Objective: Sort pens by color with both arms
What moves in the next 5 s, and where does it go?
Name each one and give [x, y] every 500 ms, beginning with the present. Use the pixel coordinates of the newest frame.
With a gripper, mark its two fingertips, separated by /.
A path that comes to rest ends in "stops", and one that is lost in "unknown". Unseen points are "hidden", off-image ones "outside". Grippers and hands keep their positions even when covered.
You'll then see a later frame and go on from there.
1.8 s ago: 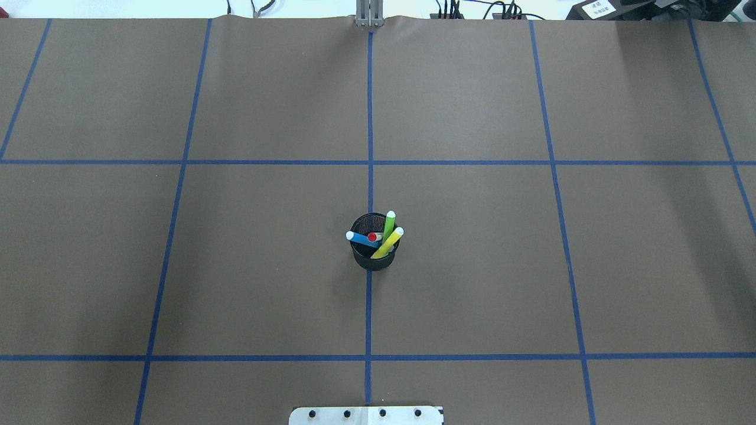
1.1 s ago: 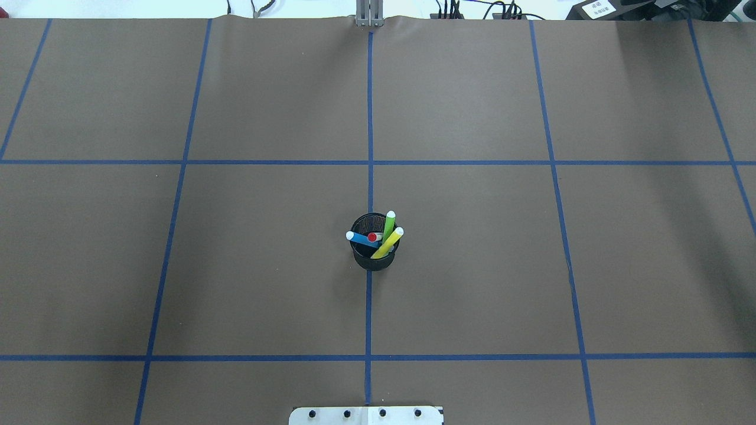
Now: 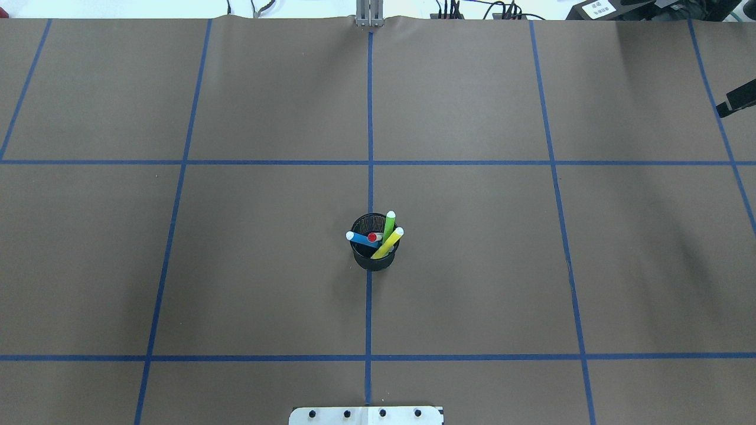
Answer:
robot's left gripper: outside outside [97, 128]/[139, 121] [219, 180]/[261, 174] [290, 206]/[332, 203] [323, 226]/[359, 226] [332, 232]/[359, 232] [342, 230]/[368, 230] [346, 233]/[366, 233] [345, 238]/[366, 238] [348, 232]/[368, 233]
robot's right gripper: [722, 113]/outside [680, 114]/[725, 106] [625, 124]/[671, 122] [615, 128]/[662, 126] [615, 130]/[662, 128] [615, 132]/[662, 130] [616, 133]/[663, 131] [616, 135]/[663, 133] stops

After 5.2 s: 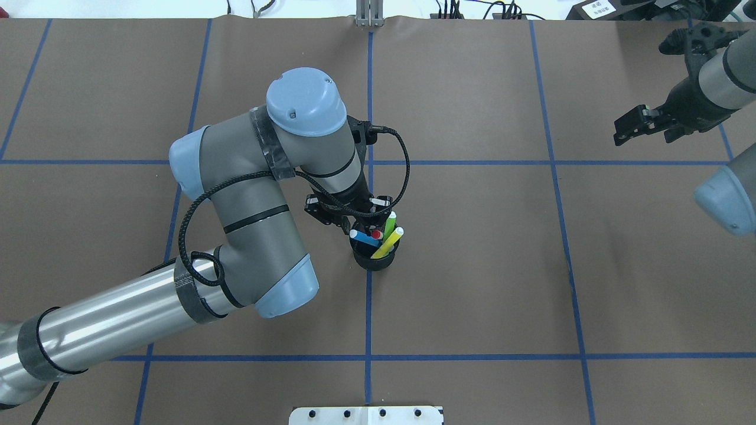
blue pen: [369, 240] [367, 241] [366, 242] [366, 242] [366, 242] [366, 242] [366, 242] [369, 242] [372, 242] [369, 238] [360, 224]
robot's left gripper: [349, 230]/[369, 231] [344, 230]/[363, 232] [345, 234]/[363, 236] [345, 234]/[363, 236] [345, 235]/[362, 236] [344, 235]/[361, 237] [344, 235]/[360, 237] [349, 235]/[359, 236] [354, 235]/[363, 236] [351, 232]/[361, 234] [337, 221]/[347, 221]

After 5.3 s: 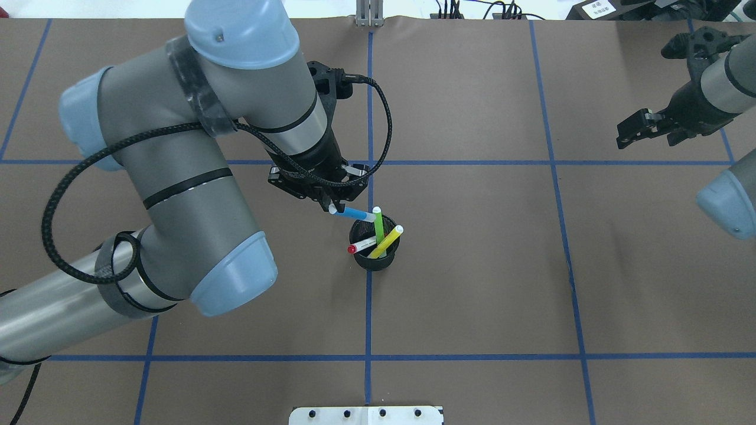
blue pen: [353, 214] [350, 175] [362, 128] [370, 102] hidden hidden hidden hidden hidden [431, 132] [431, 132]
robot's left gripper: [329, 205]/[340, 205] [321, 171]/[333, 170] [339, 131]/[350, 128] [369, 92]/[378, 87] [409, 88]/[417, 83] [419, 110]/[427, 106] [425, 130]/[434, 126] [421, 136]/[453, 124] [430, 129]/[475, 116] [405, 114]/[454, 107] [342, 88]/[394, 89]
robot's right gripper: [620, 145]/[667, 142] [619, 144]/[666, 141] [618, 144]/[665, 141] [618, 144]/[664, 140] [618, 146]/[664, 141] [619, 146]/[666, 141] [620, 146]/[666, 141] [620, 146]/[666, 141] [619, 146]/[666, 141] [615, 142]/[661, 138] [589, 126]/[636, 124]

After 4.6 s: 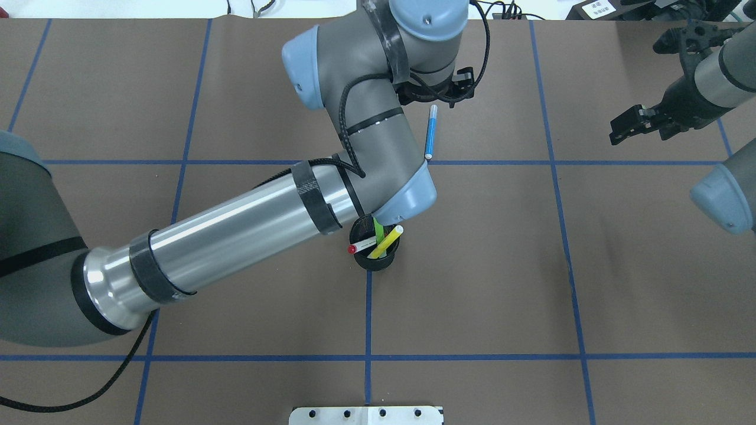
robot's left gripper: [397, 108]/[447, 103] [318, 88]/[371, 92] [211, 94]/[260, 107] [152, 107]/[197, 122] [131, 113]/[174, 127] stops
robot's right gripper: [612, 140]/[659, 136] [580, 124]/[626, 122] [512, 120]/[561, 127] [414, 150]/[467, 168] [322, 166]/[369, 187] [320, 190]/[363, 205] [334, 216]/[368, 225] [338, 231]/[366, 238] [344, 239]/[369, 245] [346, 246]/[368, 251] [352, 250]/[361, 252]

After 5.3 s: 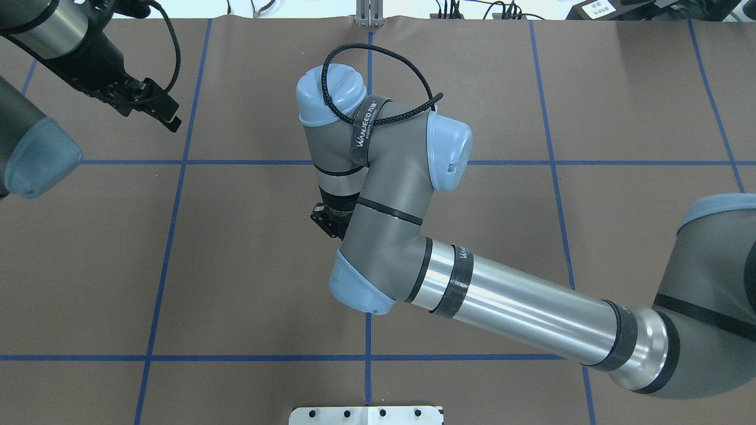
white marker with red cap: hidden hidden hidden [385, 147] [382, 125] hidden hidden hidden hidden [403, 122] [403, 122]
robot's right gripper: [354, 249]/[362, 252] [360, 237]/[370, 239] [369, 195]/[380, 198] [383, 158]/[394, 159] [369, 127]/[379, 127] [381, 110]/[389, 110] [398, 117]/[406, 116] [402, 129]/[409, 129] [402, 132]/[409, 131] [382, 131]/[417, 128] [372, 119]/[415, 117]

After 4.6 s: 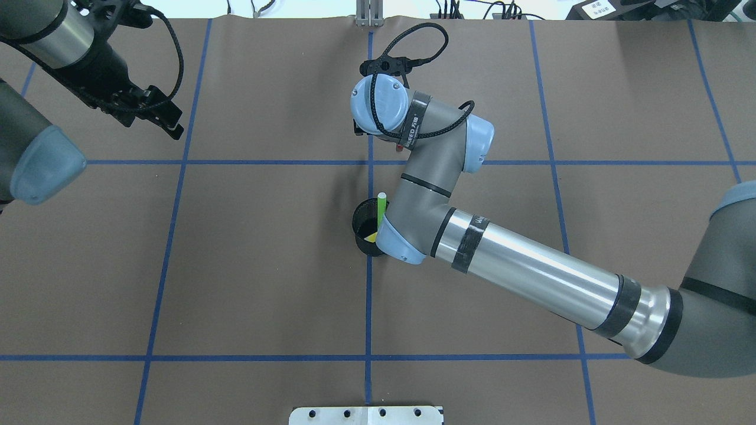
robot's left gripper: [134, 123]/[178, 135] [138, 120]/[185, 129] [181, 126]/[230, 126] [254, 153]/[305, 149] [300, 164]/[351, 159] [346, 163]/[396, 160] [350, 165]/[398, 167] [352, 169]/[398, 176] [359, 177]/[405, 183] [361, 180]/[401, 186] [361, 184]/[398, 189]
robot's right gripper: [377, 130]/[417, 126] [373, 115]/[416, 114] [392, 92]/[438, 92] [437, 71]/[484, 70] [499, 62]/[545, 59] [541, 55]/[586, 50] [558, 52]/[603, 48] [563, 53]/[608, 49] stops

